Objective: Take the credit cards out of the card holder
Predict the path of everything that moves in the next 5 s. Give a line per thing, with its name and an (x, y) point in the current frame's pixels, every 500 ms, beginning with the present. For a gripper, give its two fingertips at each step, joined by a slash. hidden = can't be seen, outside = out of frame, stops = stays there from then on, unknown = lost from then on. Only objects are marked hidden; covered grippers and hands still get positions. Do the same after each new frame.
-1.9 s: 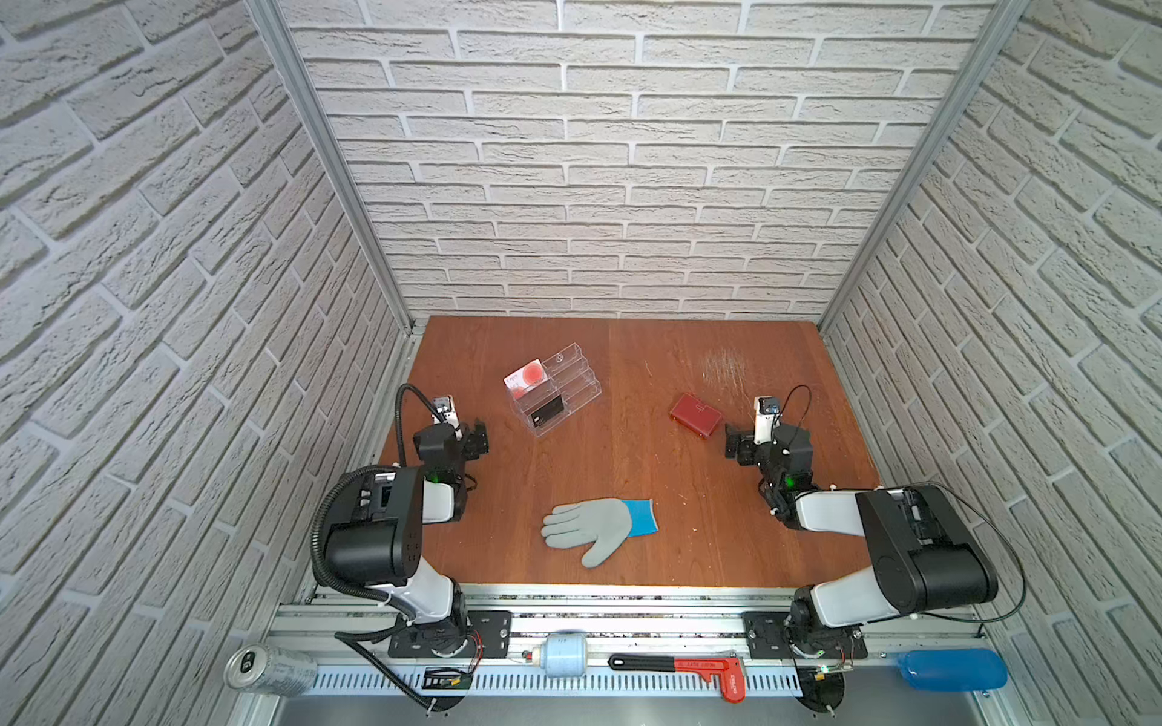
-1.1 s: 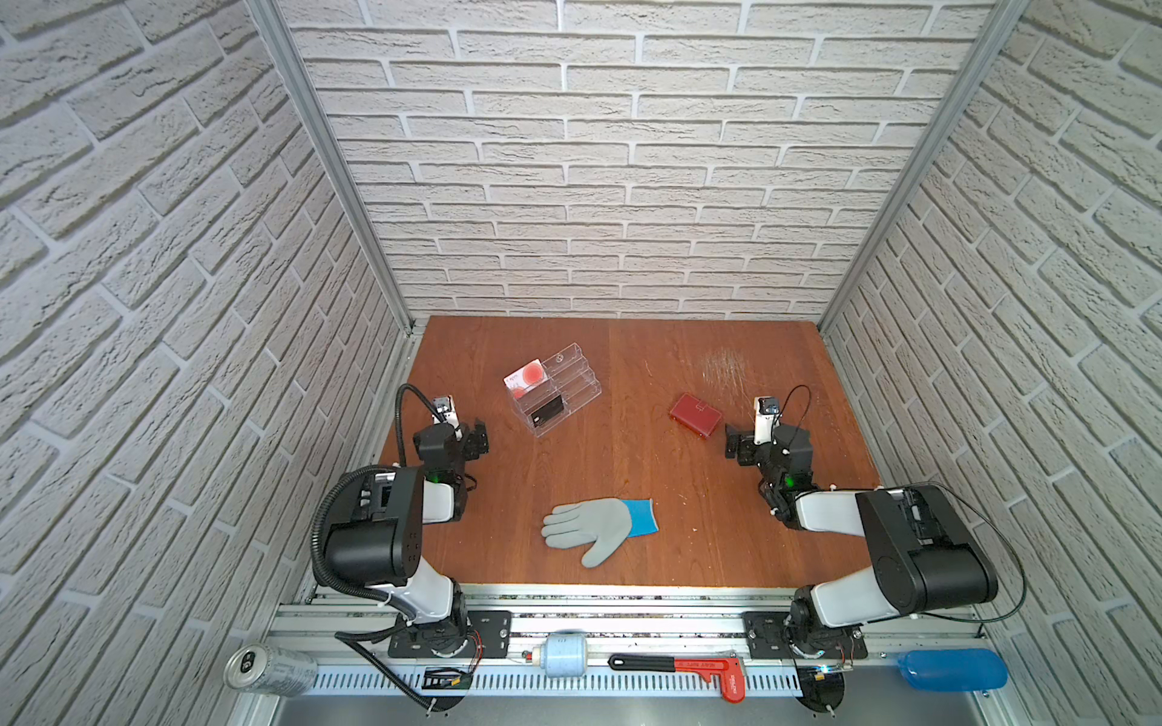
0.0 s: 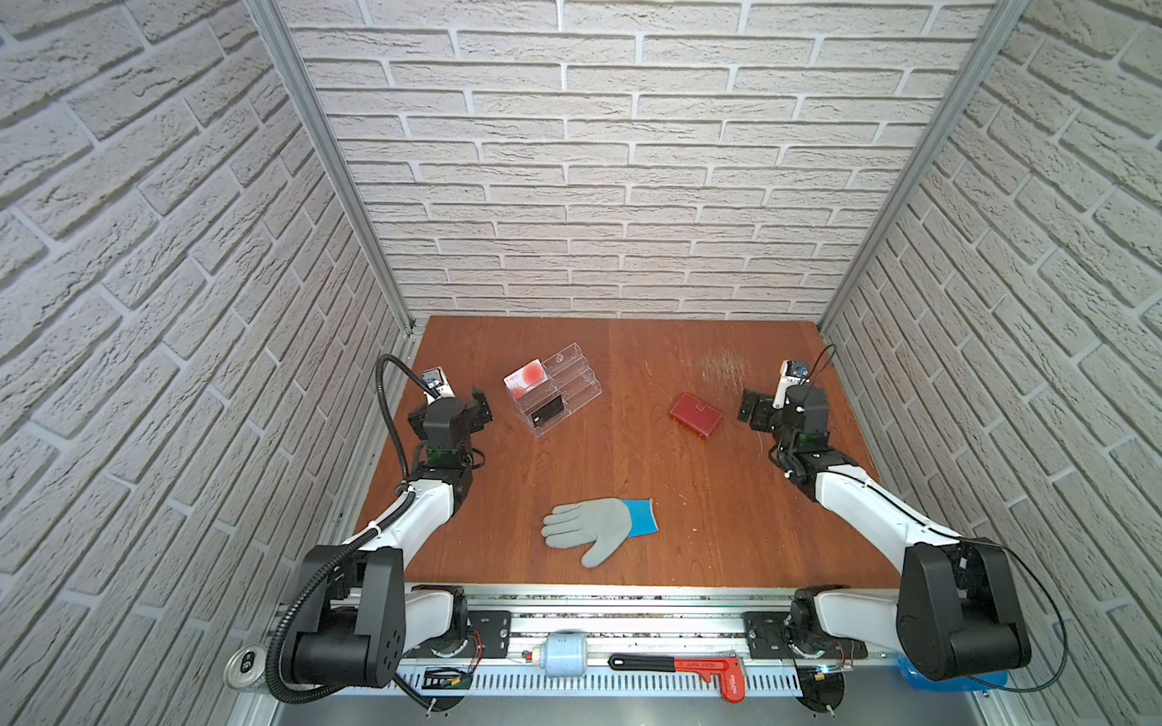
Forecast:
clear acrylic card organizer: (554, 388) (554, 388) (554, 388) (554, 388) (559, 392) (566, 396) stops
left gripper: (479, 390)/(488, 412) (502, 383)/(510, 403) (517, 374)/(524, 394) (524, 369)/(531, 389) (531, 368)/(537, 388) (539, 367)/(544, 387) (547, 367)/(551, 387) (543, 368)/(547, 389) (595, 375)/(596, 398) (644, 380)/(642, 404) (679, 382)/(674, 408)
right gripper: (746, 390)/(741, 417) (631, 375)/(642, 398) (582, 368)/(598, 387) (568, 367)/(585, 385) (573, 375)/(589, 393) (582, 385)/(596, 404) (590, 395)/(603, 415) (633, 385)/(637, 408) (692, 379)/(688, 406) (706, 382)/(700, 407) (708, 386)/(699, 407)

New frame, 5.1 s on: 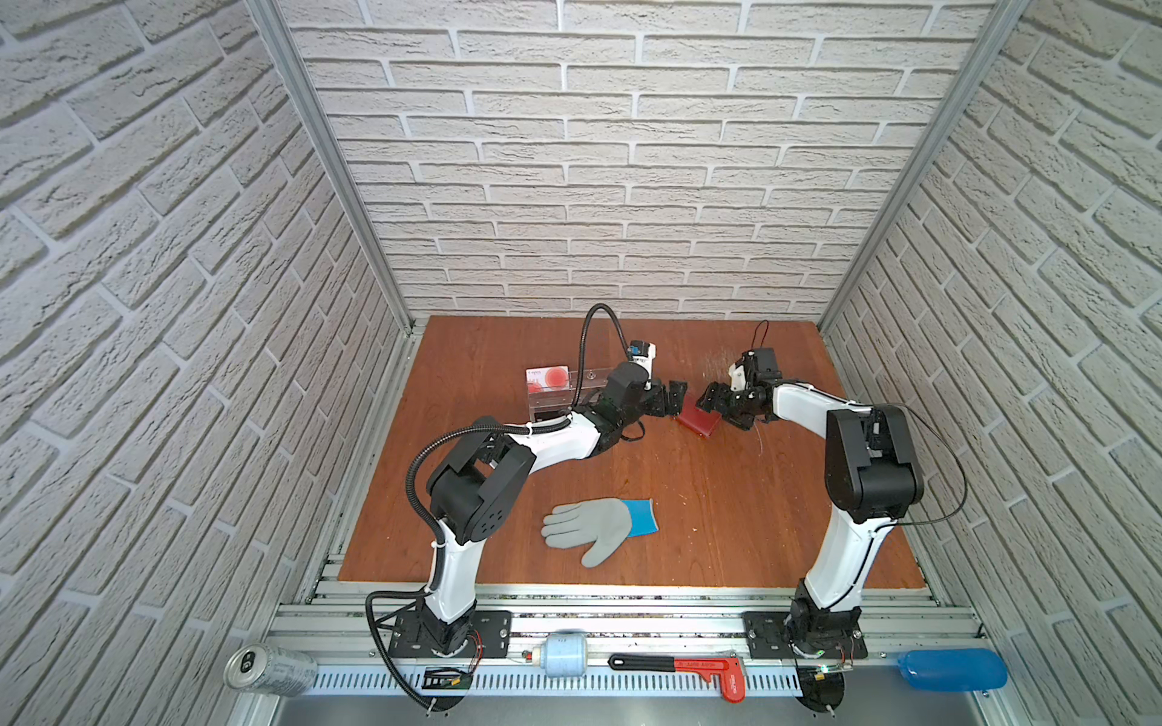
red card holder: (699, 416) (692, 417) (686, 418) (679, 419) (675, 419) (672, 419) (663, 419) stops
right gripper: (708, 387)/(699, 407) (703, 394)/(697, 411) (697, 401)/(694, 416) (692, 408)/(692, 421) (688, 410)/(690, 421) (686, 416)/(690, 423) (690, 414)/(694, 423) (681, 410)/(688, 423) (672, 407)/(682, 422) stops

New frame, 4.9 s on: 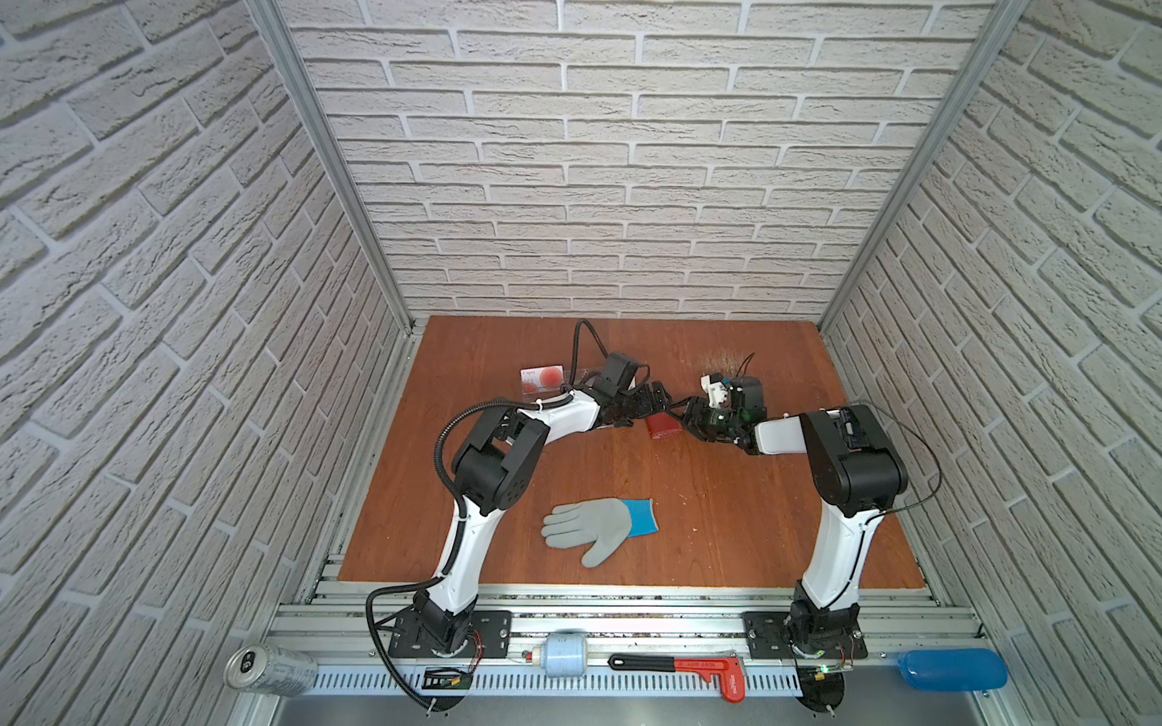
red card holder: (661, 417) (659, 417) (659, 416) (659, 416) (665, 408) (668, 389) (667, 368) (663, 362) stops
left gripper: (668, 390)/(661, 410) (671, 390)/(662, 410) (674, 388)/(663, 408) (677, 387)/(666, 407) (677, 368)/(668, 383) (669, 355)/(655, 371) (668, 348)/(651, 365) (667, 345)/(653, 362) stops
right gripper: (666, 407)/(679, 421) (666, 410)/(677, 424) (663, 412)/(675, 425) (663, 414)/(674, 423) (668, 407)/(672, 414) (671, 390)/(673, 396) (670, 369)/(672, 375) (666, 364)/(668, 369) stops

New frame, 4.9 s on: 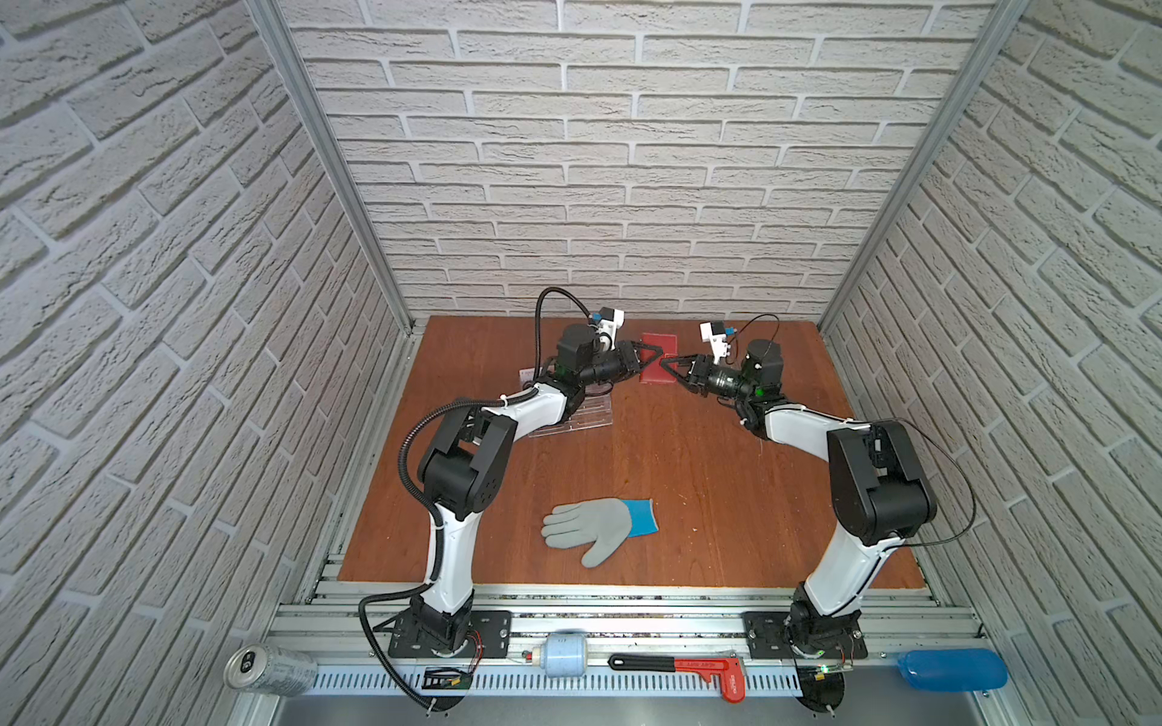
red card holder: (657, 358) (645, 362) (636, 366) (636, 370) (633, 374) (646, 391) (676, 421) stops
left gripper: (665, 348)/(659, 356) (651, 354)/(647, 361) (642, 359)/(638, 366) (642, 362)/(639, 370) (642, 368)/(638, 374) (658, 388)/(653, 393) (686, 418)/(680, 423) (691, 427)/(684, 433) (695, 423)/(682, 436) (697, 409)/(678, 431) (672, 390)/(668, 416)
right gripper: (661, 359)/(666, 370) (666, 366)/(675, 381) (668, 373)/(681, 392) (658, 379)/(672, 398) (670, 385)/(684, 405) (708, 397)/(721, 418) (749, 412)/(759, 432) (764, 413)/(773, 433) (766, 411)/(776, 431) (759, 408)/(771, 429) (722, 401)/(737, 417)

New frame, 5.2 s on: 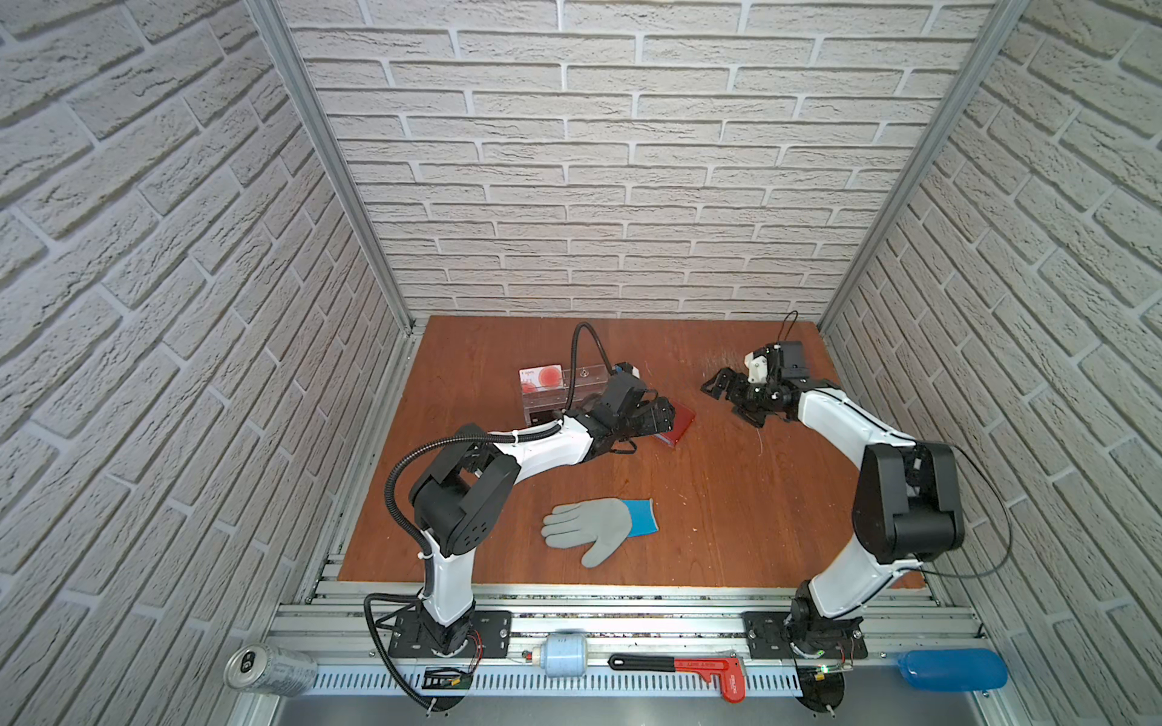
left gripper: (670, 405)/(668, 428) (677, 399)/(668, 423) (681, 408)/(672, 432) (681, 404)/(673, 427) (678, 391)/(670, 414) (673, 379)/(664, 400) (661, 377)/(651, 399) (646, 383)/(637, 404) (655, 390)/(646, 412) (656, 398)/(649, 418) (655, 405)/(649, 423)
right gripper: (703, 385)/(717, 399) (688, 376)/(714, 399) (686, 372)/(710, 397) (682, 374)/(707, 399) (683, 383)/(706, 409) (683, 394)/(705, 421) (675, 404)/(699, 428) (668, 407)/(691, 430) (665, 393)/(689, 409) (666, 396)/(686, 410) (667, 404)/(684, 416)

